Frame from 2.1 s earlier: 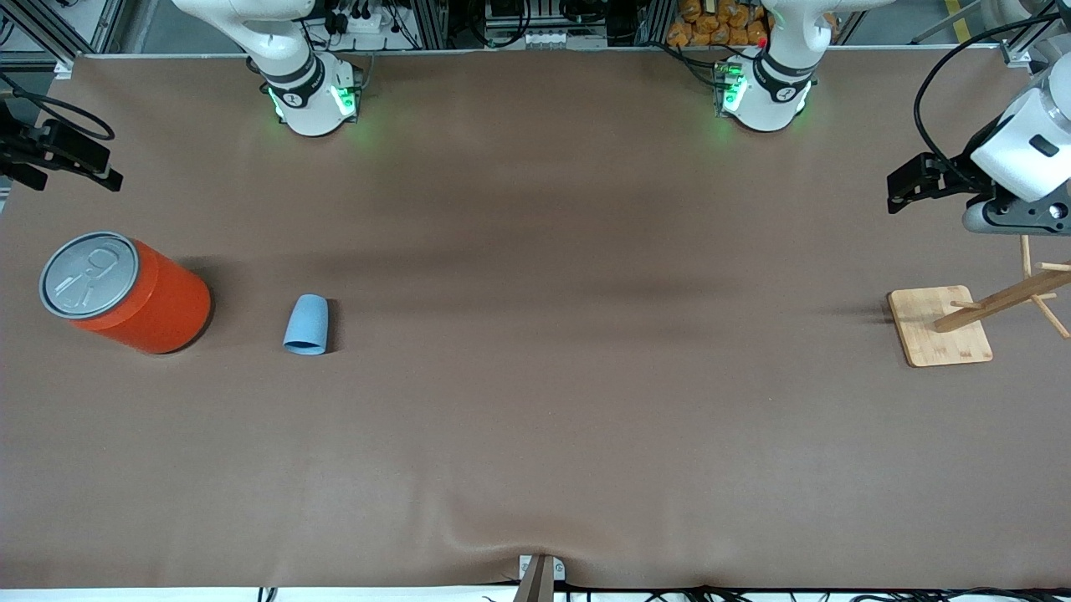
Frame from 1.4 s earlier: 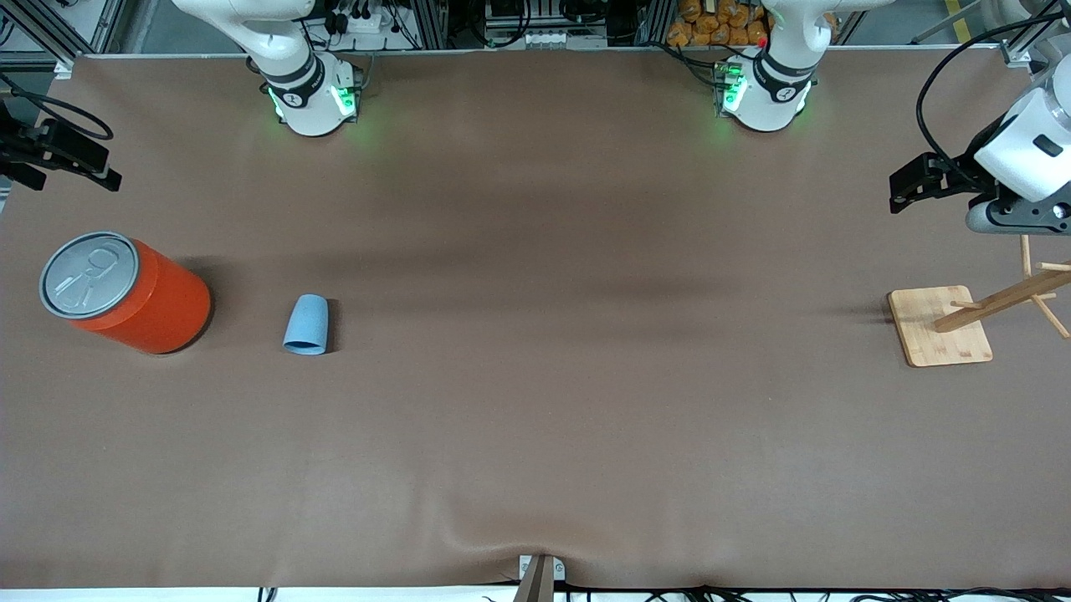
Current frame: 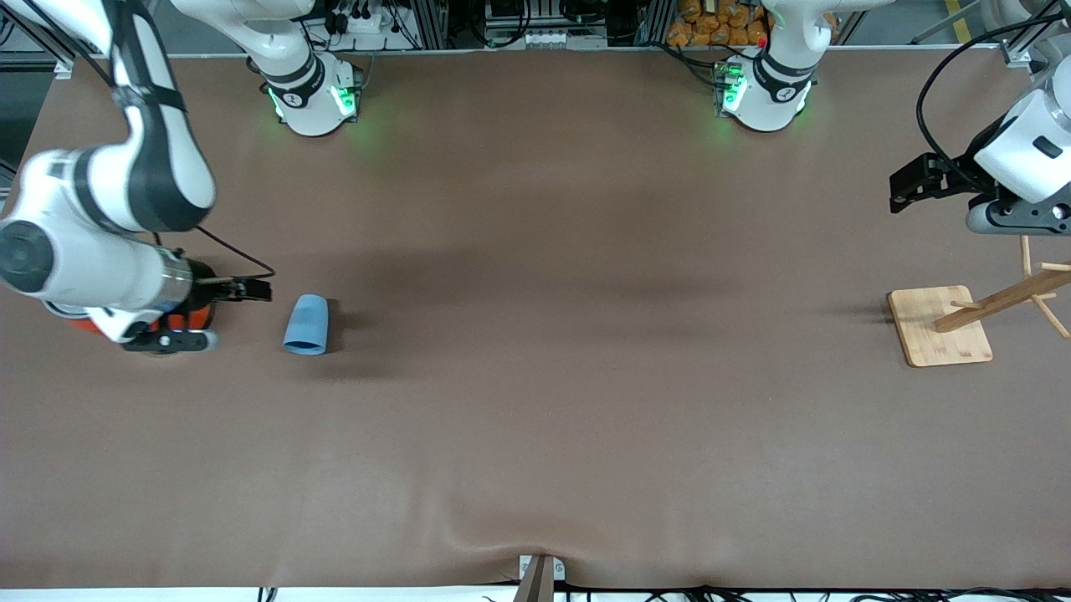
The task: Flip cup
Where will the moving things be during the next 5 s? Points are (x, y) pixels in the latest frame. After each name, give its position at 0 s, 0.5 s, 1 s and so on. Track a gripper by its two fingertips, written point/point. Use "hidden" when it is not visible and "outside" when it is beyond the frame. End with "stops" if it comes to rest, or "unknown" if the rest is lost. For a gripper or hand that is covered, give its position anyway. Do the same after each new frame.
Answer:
blue cup: (306, 324) (306, 324) (306, 324) (307, 325) (306, 327) (332, 329) (436, 327) (521, 322) (550, 307) (579, 292) (589, 287)
robot's left gripper: (895, 207)/(968, 209) (895, 207)/(968, 209) (895, 207)/(968, 209) (895, 207)/(968, 209) (895, 207)/(968, 209) (896, 207)/(968, 209) (892, 212)/(963, 214) (890, 215)/(961, 217) (887, 220)/(957, 222) (883, 222)/(952, 223) (861, 261)/(921, 261)
robot's right gripper: (217, 296)/(267, 295) (272, 308)/(317, 305) (281, 318)/(324, 314) (285, 327)/(327, 321) (285, 333)/(320, 326) (291, 339)/(328, 328) (390, 345)/(426, 323) (505, 332)/(531, 300) (555, 331)/(560, 295) (594, 305)/(594, 273) (593, 302)/(594, 271)

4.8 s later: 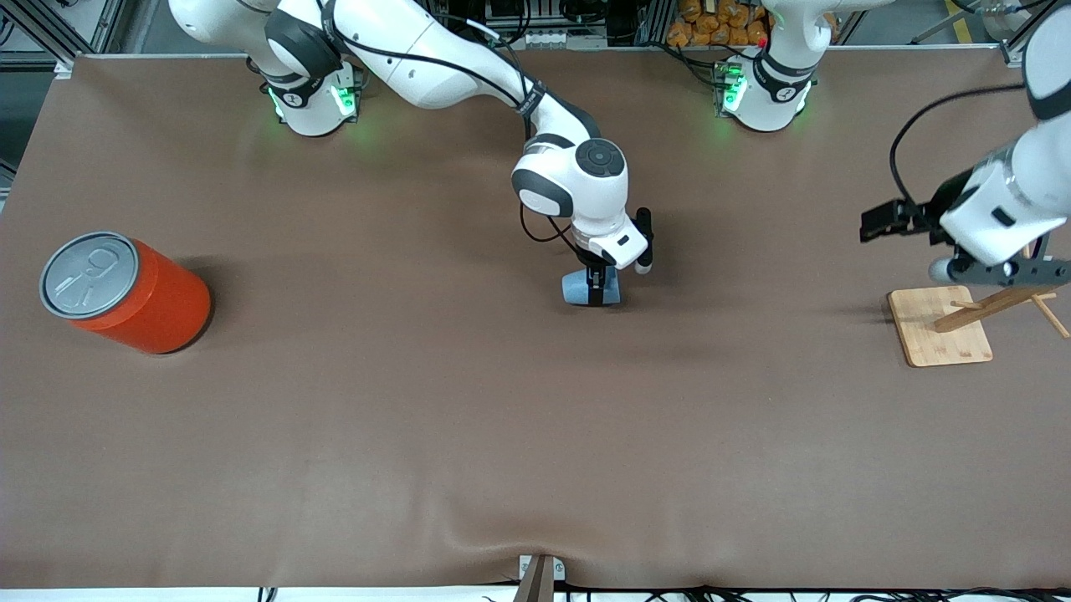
blue cup: (591, 286) (588, 289) (587, 289) (587, 289) (587, 289) (588, 285) (589, 277) (591, 269) (591, 268) (593, 264) (631, 272)
robot's left gripper: (865, 236)/(929, 238) (857, 288)/(908, 286) (872, 296)/(921, 292) (850, 300)/(895, 297) (855, 301)/(900, 298) (798, 318)/(834, 314) (687, 322)/(723, 316) (608, 299)/(643, 289) (587, 282)/(622, 272) (585, 275)/(600, 272) (612, 285)/(616, 285)
robot's right gripper: (595, 301)/(596, 270) (593, 302)/(593, 272) (591, 306)/(592, 270) (592, 309)/(594, 272) (586, 303)/(590, 265) (558, 303)/(570, 261) (402, 380)/(441, 337) (264, 394)/(320, 358) (171, 306)/(238, 299) (91, 224)/(156, 240) (63, 217)/(131, 229)

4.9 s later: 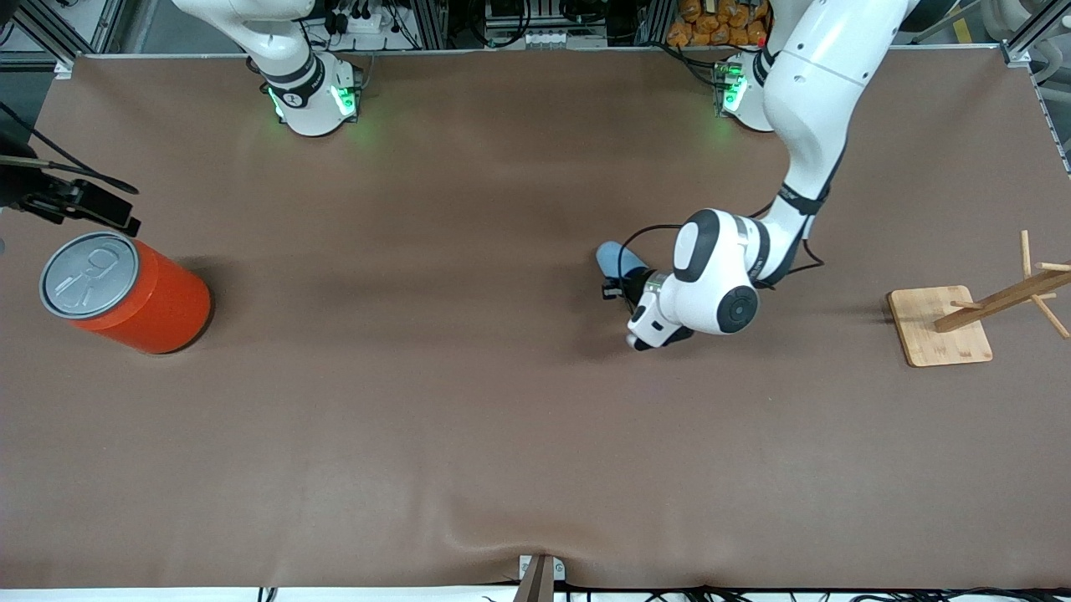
blue cup: (621, 264) (705, 329) (809, 373) (786, 363) stops
robot's left gripper: (607, 281)/(611, 280) (698, 346)/(702, 345) (814, 393)/(818, 391) (783, 383)/(786, 381) (788, 394)/(818, 374) (840, 360)/(892, 339) (863, 274)/(927, 270) (910, 218)/(979, 218) (976, 180)/(1052, 186) (937, 199)/(1008, 200) (956, 210)/(1030, 211)
robot's right gripper: (67, 217)/(135, 229) (67, 207)/(135, 218) (69, 201)/(136, 210) (52, 177)/(123, 185) (47, 163)/(116, 173) stops

